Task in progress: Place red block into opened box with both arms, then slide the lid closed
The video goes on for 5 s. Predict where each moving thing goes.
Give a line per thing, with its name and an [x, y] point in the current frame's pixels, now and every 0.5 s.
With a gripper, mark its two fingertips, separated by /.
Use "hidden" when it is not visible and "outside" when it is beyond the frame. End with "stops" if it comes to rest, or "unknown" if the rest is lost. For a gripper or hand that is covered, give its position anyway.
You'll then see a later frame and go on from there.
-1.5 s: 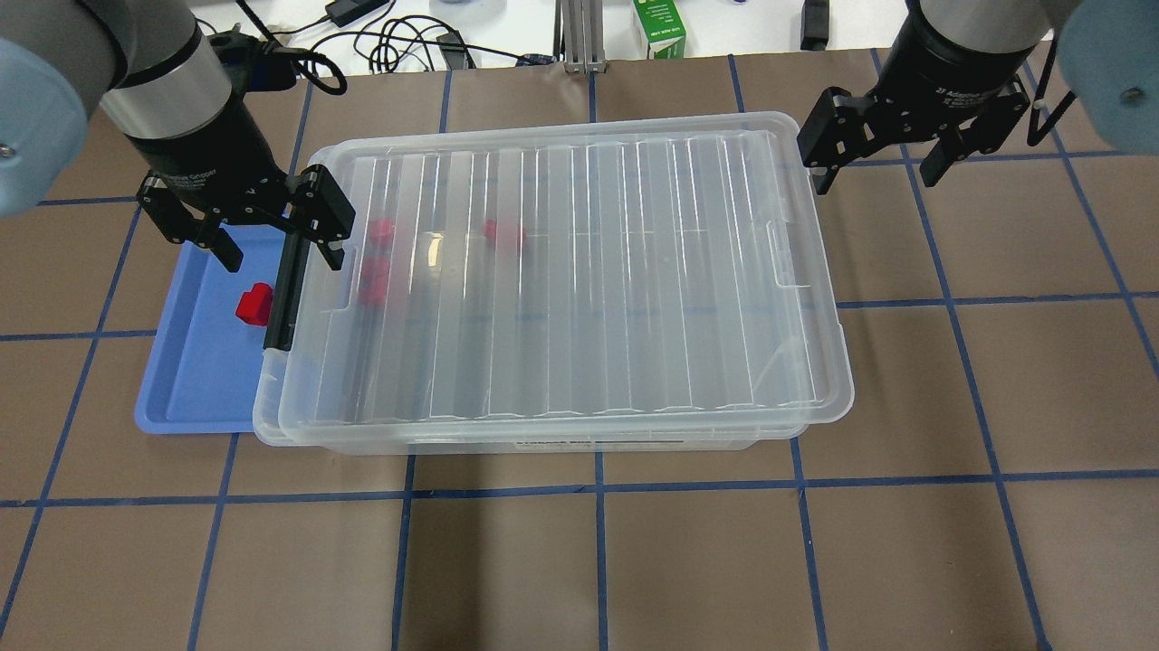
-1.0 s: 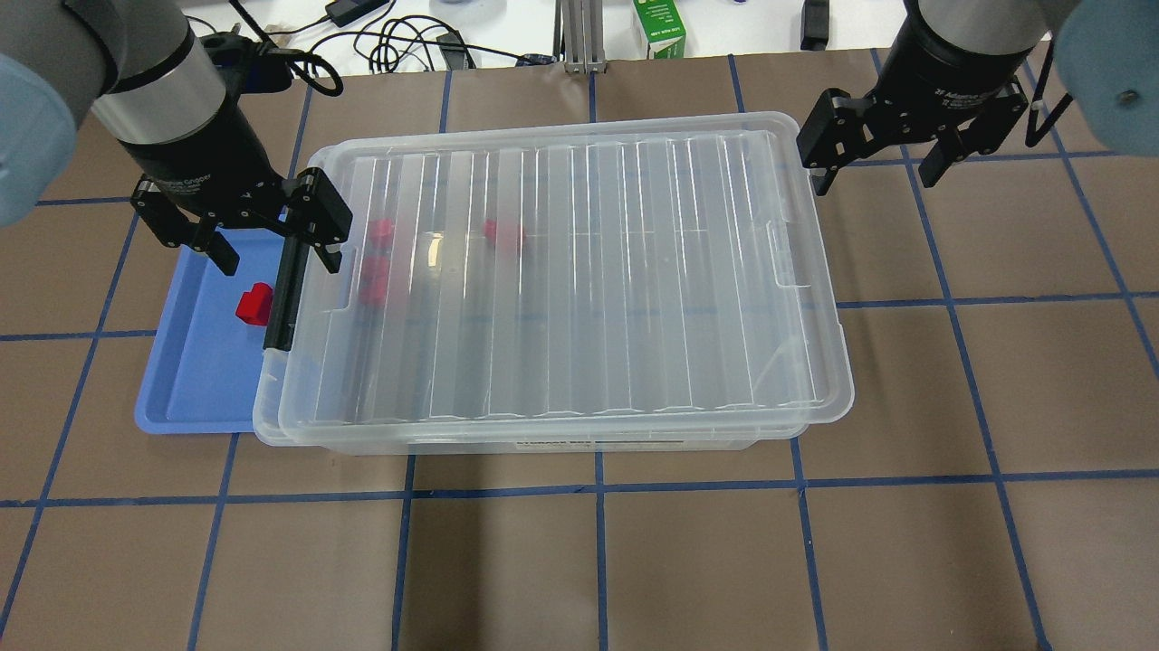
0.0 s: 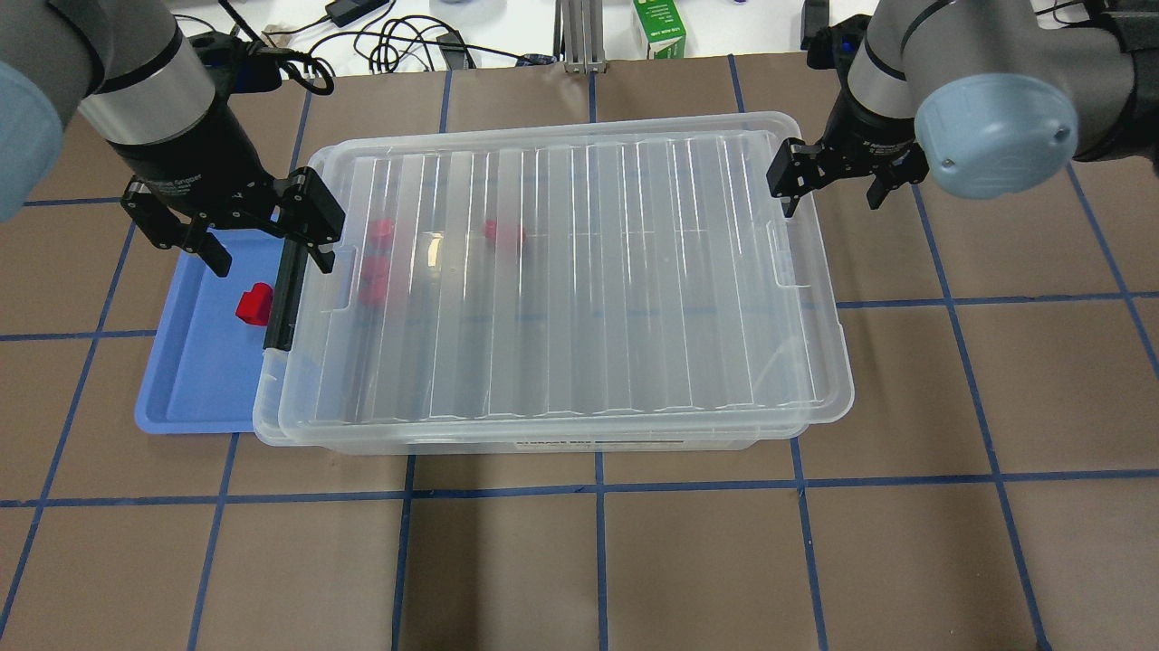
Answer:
clear plastic lid: [565, 277] [565, 277] [565, 277] [582, 276] [616, 275] [660, 273] [711, 271] [744, 271] [763, 272] [773, 273] [773, 273]
robot's left gripper: [232, 269]/[327, 265] [233, 269]/[328, 265] [233, 268]/[328, 263] [222, 260]/[318, 256] [167, 252]/[262, 242] [82, 248]/[171, 241] [91, 246]/[169, 245] [137, 261]/[204, 265] [174, 292]/[234, 293] [199, 304]/[256, 304] [223, 313]/[277, 312]
robot's right gripper: [791, 209]/[870, 203] [786, 222]/[861, 213] [793, 232]/[868, 221] [811, 231]/[885, 218] [848, 229]/[923, 212] [896, 224]/[972, 206] [949, 224]/[1027, 204] [983, 225]/[1061, 206] [1007, 228]/[1087, 207] [1014, 224]/[1095, 204] [1057, 175]/[1152, 152]

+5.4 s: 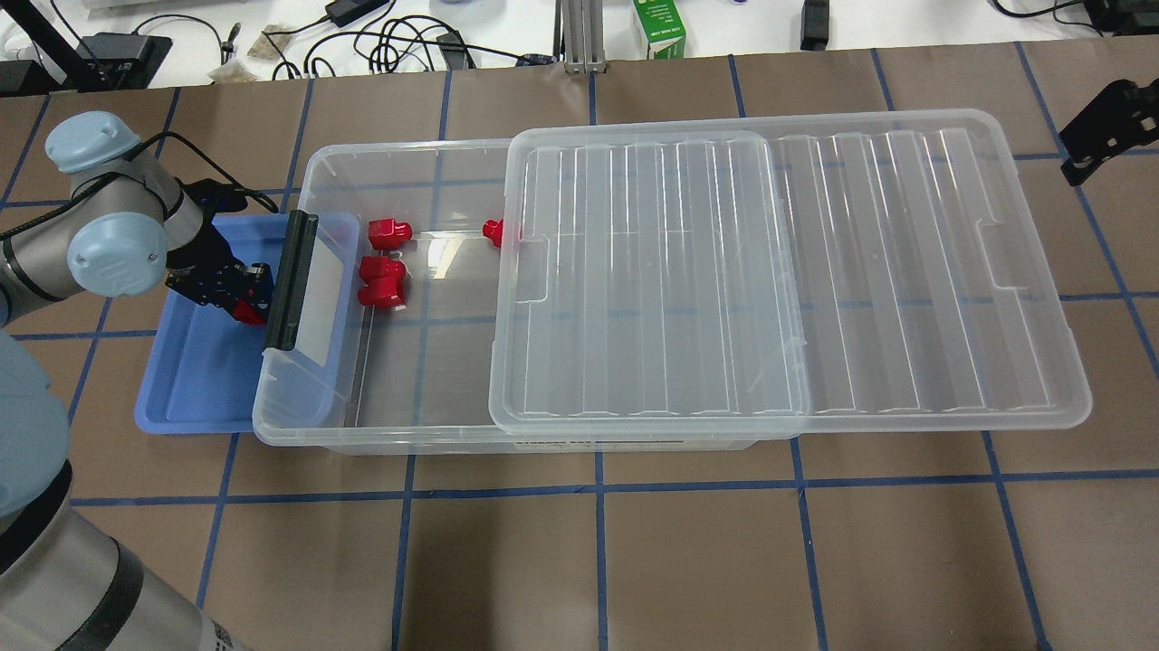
red block: [252, 306] [221, 266] [162, 195] [250, 219] [339, 244] [393, 275] [412, 300] [421, 309] stops
robot's left gripper: [241, 314]/[267, 313] [210, 266]/[233, 266] [156, 202]/[183, 201] [262, 191]/[291, 189] [360, 243]/[388, 240] [391, 291]/[416, 289] [406, 308]/[430, 307] [415, 317]/[438, 316] [403, 315]/[454, 313] [371, 271]/[437, 269] [314, 210]/[394, 206]
robot's right gripper: [1064, 175]/outside [898, 169]/[1001, 168] [815, 167]/[916, 170] [815, 165]/[916, 168] [815, 164]/[915, 164] [821, 164]/[921, 162] [827, 165]/[928, 162] [845, 158]/[947, 154] [1029, 153]/[1133, 140] outside [1145, 240]/outside

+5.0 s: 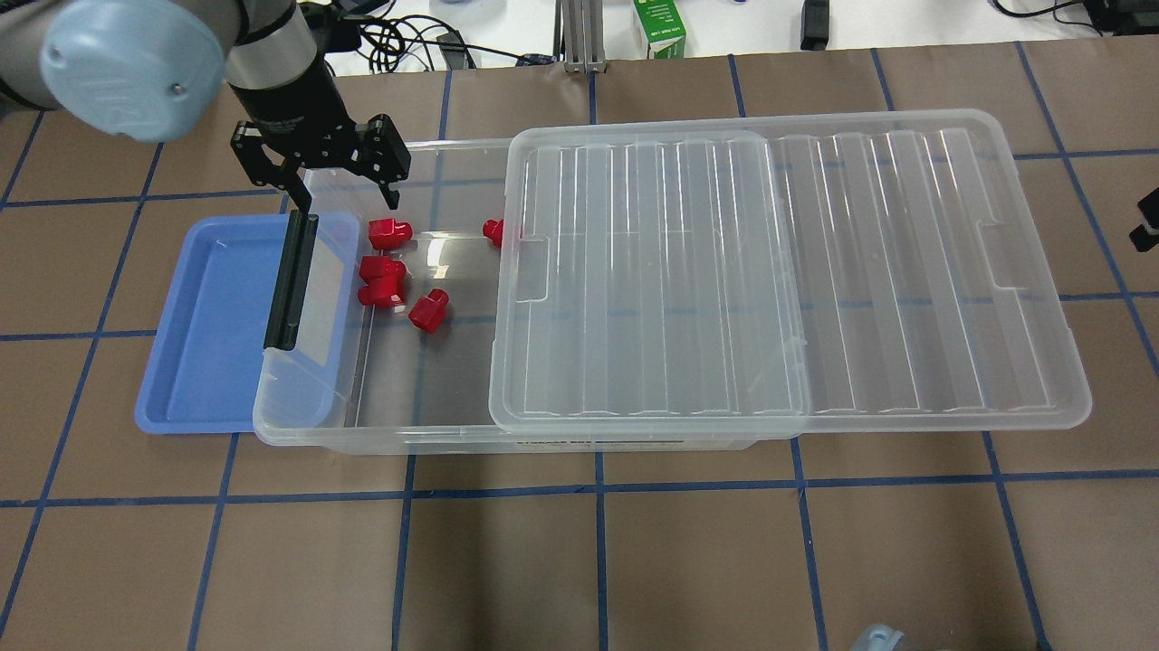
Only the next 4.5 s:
clear plastic lid: [773, 273] [773, 273] [723, 274] [667, 276] [610, 277] [587, 278] [574, 278] stops
robot's left gripper: [313, 209]/[393, 206] [267, 210]/[359, 205] [254, 236]/[349, 233] [252, 247]/[346, 244] [242, 249]/[336, 245] stops
robot's right gripper: [1144, 241]/outside [1086, 281]/outside [1037, 269]/[1117, 269] [955, 256]/[1034, 255] [872, 246]/[950, 244] [830, 246]/[908, 244] [813, 242]/[890, 239] [835, 203]/[920, 198] [865, 169]/[967, 162] [820, 193]/[920, 183]

